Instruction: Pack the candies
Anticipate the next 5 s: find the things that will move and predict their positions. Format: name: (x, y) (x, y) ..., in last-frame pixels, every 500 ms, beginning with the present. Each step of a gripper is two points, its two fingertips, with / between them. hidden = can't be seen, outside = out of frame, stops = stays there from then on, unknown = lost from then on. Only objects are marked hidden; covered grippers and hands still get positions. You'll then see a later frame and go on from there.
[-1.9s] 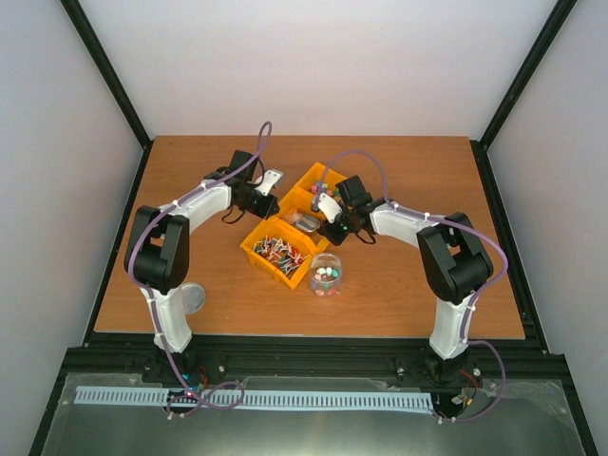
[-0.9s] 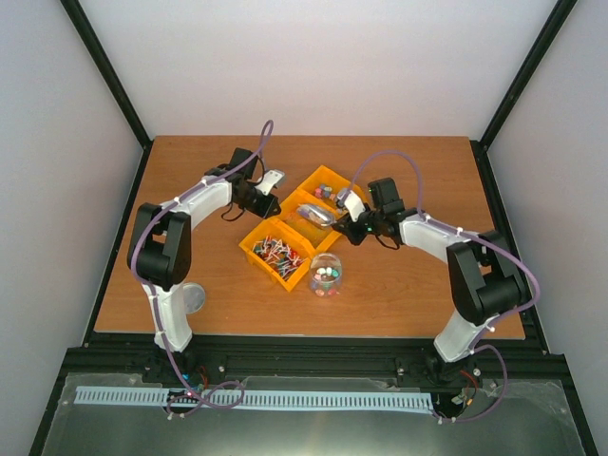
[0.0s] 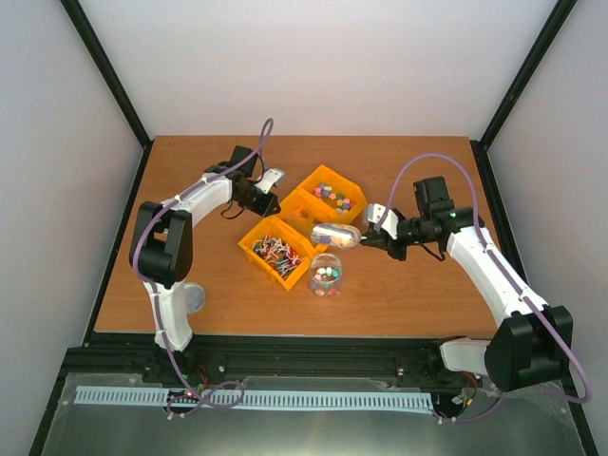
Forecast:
metal scoop: (343, 237) (352, 249) (353, 254) (355, 255) (356, 247) (339, 212) (328, 216) (324, 217) (318, 215) (312, 212) (310, 218)
robot's right gripper: (362, 242)/(363, 240) (374, 251)/(374, 248) (372, 257)/(372, 255) (372, 253)/(372, 251) (376, 251)/(375, 249) (354, 213)/(354, 211) (339, 219)/(340, 217) (333, 224)/(334, 222) (324, 220)/(325, 218) (316, 218)/(317, 217) (316, 226)/(318, 225)

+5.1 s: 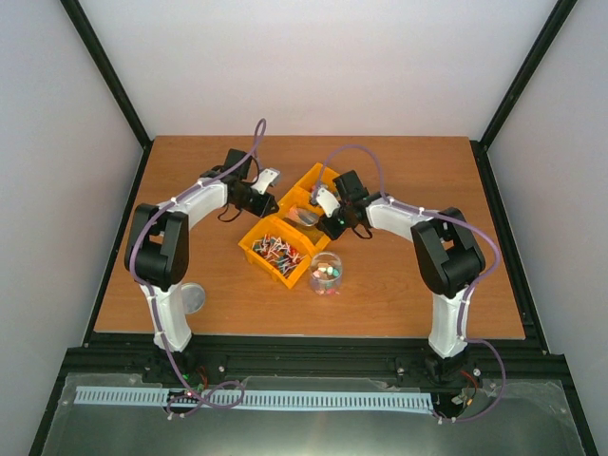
metal scoop: (310, 219) (313, 220) (317, 220) (322, 220) (331, 236) (343, 247) (354, 251) (356, 249) (349, 232) (327, 216) (316, 224)
robot's right gripper: (317, 228)/(318, 227) (321, 229)/(322, 227) (327, 231)/(328, 230) (332, 223)/(333, 222) (347, 233)/(348, 231) (365, 251)/(365, 248) (372, 253)/(371, 251) (374, 251)/(373, 248) (355, 218)/(355, 216) (336, 228)/(337, 227) (323, 228)/(324, 226)

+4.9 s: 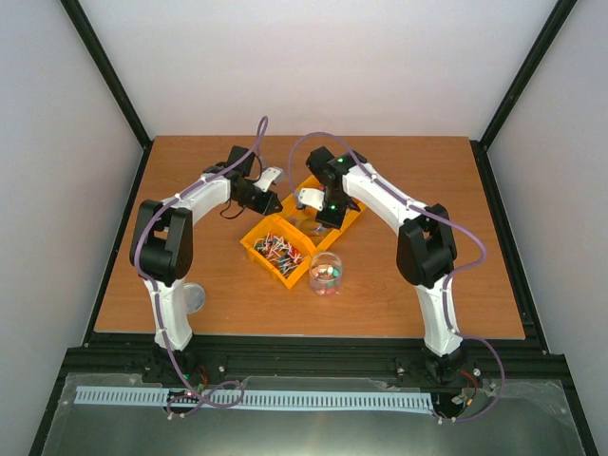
yellow three-compartment candy bin: (304, 225) (301, 224) (301, 223) (301, 223) (301, 223) (301, 222) (300, 218) (300, 212) stops
metal scoop: (317, 224) (308, 223) (308, 226) (313, 226) (320, 220) (331, 218) (343, 234) (354, 254) (356, 257) (352, 257) (355, 246)
robot's left gripper: (278, 208)/(281, 209) (277, 207)/(279, 208) (276, 207)/(278, 208) (276, 207)/(278, 208) (276, 207)/(278, 208) (274, 206)/(276, 207) (274, 197)/(276, 198) (268, 192)/(278, 198) (261, 176)/(283, 188) (256, 178)/(280, 190) (254, 179)/(277, 192)
robot's right gripper: (327, 228)/(328, 227) (317, 231)/(318, 229) (316, 234)/(317, 233) (322, 234)/(323, 233) (332, 227)/(333, 225) (350, 225)/(350, 224) (361, 249)/(362, 247) (373, 258)/(373, 256) (373, 263)/(373, 261) (367, 256)/(368, 254) (371, 256)/(371, 254)

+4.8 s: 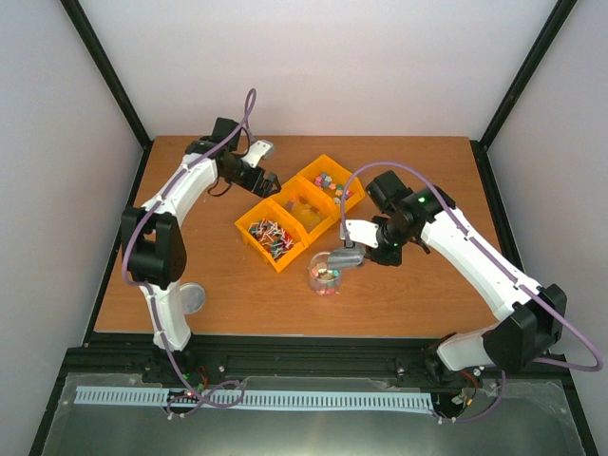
metal scoop: (352, 257) (360, 228) (380, 213) (397, 216) (393, 219) (396, 218) stops
round silver lid: (189, 298) (189, 298) (189, 298) (189, 298) (189, 298) (189, 298) (190, 297) (205, 288) (231, 269) (279, 263) (302, 259)
robot's left gripper: (255, 177)/(279, 189) (248, 185)/(271, 198) (226, 200)/(250, 211) (209, 230)/(231, 241) (182, 263)/(202, 276) (183, 280)/(194, 296) (189, 273)/(195, 287) (201, 278)/(202, 280) (232, 251)/(232, 251) (282, 248)/(282, 248) (295, 247)/(295, 247)
robot's right gripper: (369, 257)/(369, 255) (367, 241)/(368, 239) (405, 219)/(407, 218) (402, 227)/(404, 226) (394, 234)/(405, 232) (386, 227)/(410, 218) (383, 221)/(410, 202) (381, 224)/(403, 200) (360, 238)/(369, 204) (331, 268)/(322, 238) (314, 264)/(307, 253)

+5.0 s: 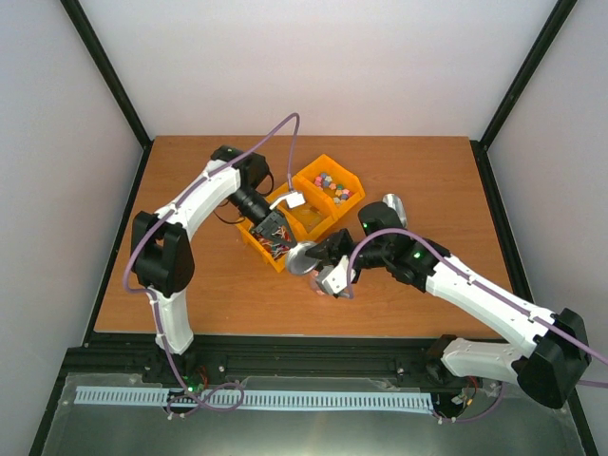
round silver lid: (303, 258) (304, 253) (316, 212) (322, 209) (325, 215) (324, 220) (325, 220) (324, 231) (318, 254) (320, 260) (323, 263)
robot's left gripper: (295, 247)/(295, 247) (297, 243)/(297, 243) (250, 186)/(269, 205) (270, 181)/(285, 216) (307, 196)/(313, 238) (318, 200)/(322, 242) (324, 202)/(326, 240) (322, 214)/(325, 250) (314, 242)/(320, 274) (317, 249)/(324, 279) (321, 249)/(328, 278)
robot's right gripper: (314, 265)/(307, 253) (313, 253)/(311, 250) (318, 228)/(318, 223) (334, 205)/(335, 203) (332, 218)/(333, 217) (332, 221)/(332, 220) (331, 222)/(332, 221) (333, 226)/(340, 221) (340, 254)/(354, 247) (340, 260)/(352, 255) (338, 262)/(348, 259)

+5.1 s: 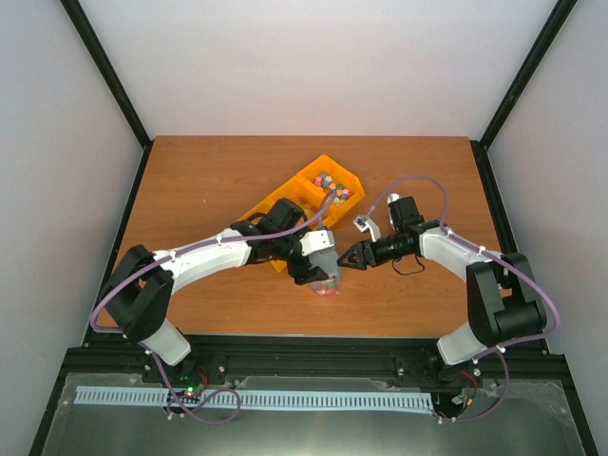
robot's left gripper: (321, 249)/(328, 278) (323, 251)/(330, 279) (325, 252)/(331, 279) (324, 254)/(330, 284) (320, 250)/(325, 281) (322, 258)/(324, 274) (317, 263)/(319, 279) (316, 263)/(317, 280) (300, 254)/(302, 270) (295, 237)/(301, 271) (297, 222)/(310, 255)
robot's right gripper: (338, 263)/(348, 260) (337, 263)/(348, 260) (336, 264)/(346, 260) (335, 266)/(345, 263) (336, 266)/(345, 262) (335, 262)/(344, 259) (335, 264)/(340, 260) (336, 265)/(341, 260) (327, 258)/(332, 253) (336, 238)/(350, 215) (333, 245)/(348, 219)

